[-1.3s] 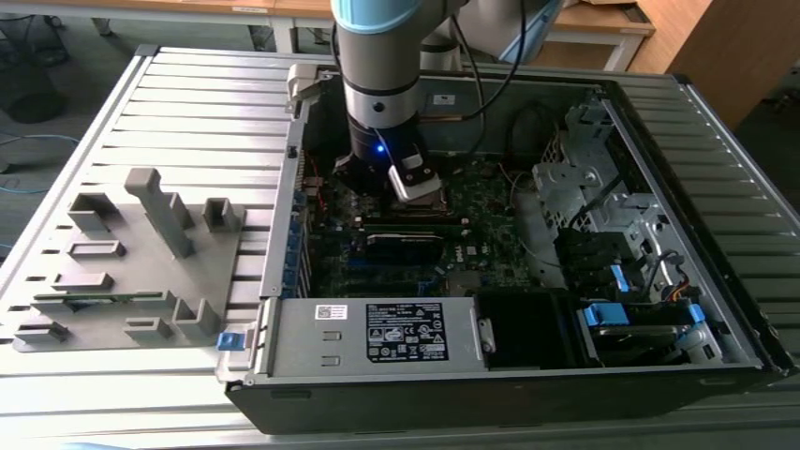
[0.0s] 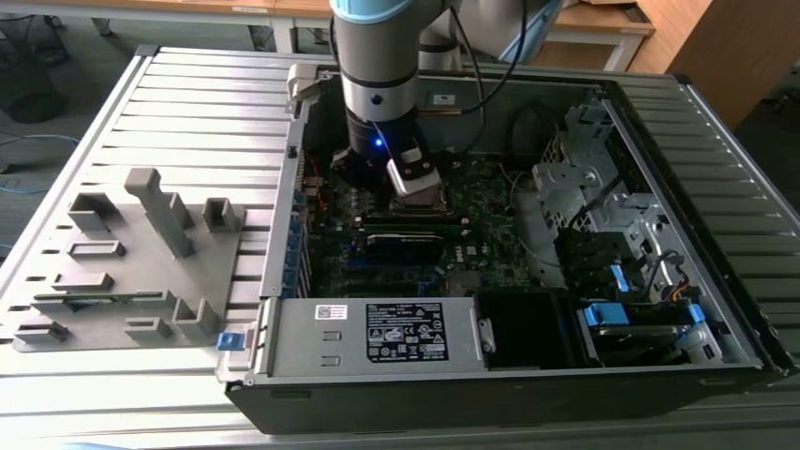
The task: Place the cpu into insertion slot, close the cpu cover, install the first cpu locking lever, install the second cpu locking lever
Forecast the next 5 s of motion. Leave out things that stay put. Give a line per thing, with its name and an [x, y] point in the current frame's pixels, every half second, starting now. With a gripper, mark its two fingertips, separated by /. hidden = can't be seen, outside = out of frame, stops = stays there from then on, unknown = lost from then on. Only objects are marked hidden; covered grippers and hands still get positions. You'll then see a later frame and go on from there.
gripper: [386, 207]/[386, 207] [386, 202]/[386, 202] [387, 195]/[387, 195] [388, 188]/[388, 188] [388, 184]/[388, 184] [389, 184]/[389, 184] [393, 184]/[393, 184] [397, 183]/[397, 183] [405, 183]/[405, 183] stops

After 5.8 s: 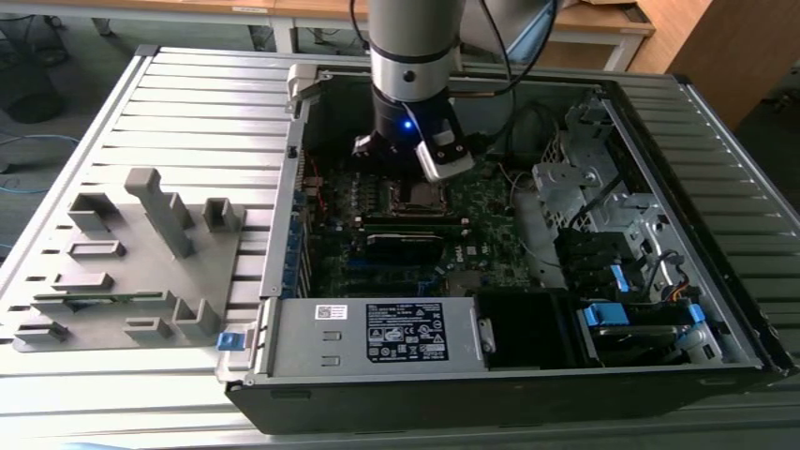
gripper: [408, 195]/[408, 195] [405, 201]/[405, 201] [400, 207]/[400, 207] [398, 211]/[398, 211] [397, 213]/[397, 213] [395, 213]/[395, 213] [394, 213]/[394, 213] stops

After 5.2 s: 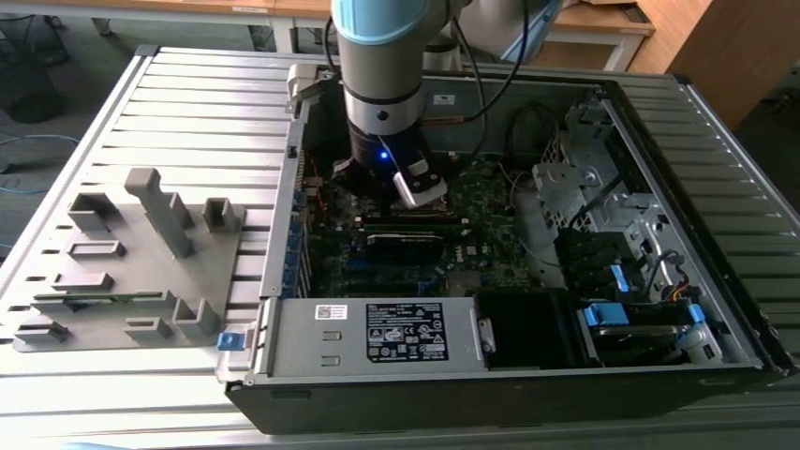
gripper: [387, 211]/[387, 211] [386, 210]/[386, 210] [386, 209]/[386, 209] [385, 208]/[385, 208] [382, 209]/[382, 209] [380, 209]/[380, 209] [380, 206]/[380, 206] [380, 198]/[380, 198] [381, 192]/[380, 192] [383, 192]/[383, 192] [393, 192]/[393, 192]

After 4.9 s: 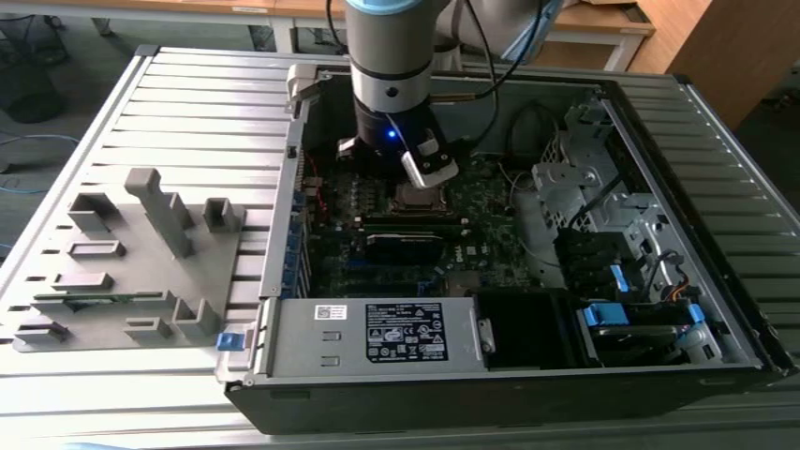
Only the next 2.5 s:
gripper: [391, 192]/[391, 192] [403, 192]/[403, 192] [415, 192]/[414, 192] [421, 191]/[420, 191] stops

